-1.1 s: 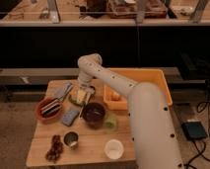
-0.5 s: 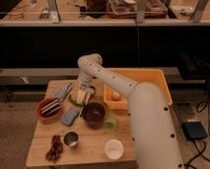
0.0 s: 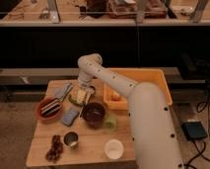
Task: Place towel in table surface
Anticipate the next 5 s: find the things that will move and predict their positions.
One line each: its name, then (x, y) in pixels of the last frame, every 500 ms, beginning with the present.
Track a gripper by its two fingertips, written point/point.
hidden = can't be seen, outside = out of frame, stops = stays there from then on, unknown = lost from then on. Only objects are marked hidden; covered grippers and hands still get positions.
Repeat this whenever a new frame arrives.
robot's right gripper: (78, 102)/(79, 86) (78, 102)/(79, 86) (78, 102)/(79, 86) (80, 103)/(75, 86) (81, 103)/(71, 87) (84, 96)/(70, 82) (85, 91)/(68, 81) (82, 86)/(63, 79) (77, 87)/(58, 82) (75, 90)/(57, 86) (74, 92)/(56, 89)

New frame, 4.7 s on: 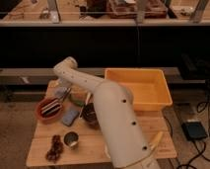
gray-blue towel: (63, 91) (63, 91) (63, 91) (62, 91) (62, 91) (65, 86) (72, 77) (74, 74) (64, 77) (56, 83) (56, 88)
robot's right gripper: (74, 90)/(55, 87) (74, 92)/(56, 89) (73, 91)/(56, 89) (66, 90)/(61, 90) (64, 90)/(63, 90) (71, 81)/(70, 81) (79, 73)/(78, 72) (84, 71)/(83, 70) (72, 73)/(71, 72) (63, 80)/(62, 80) (66, 85)/(59, 81)

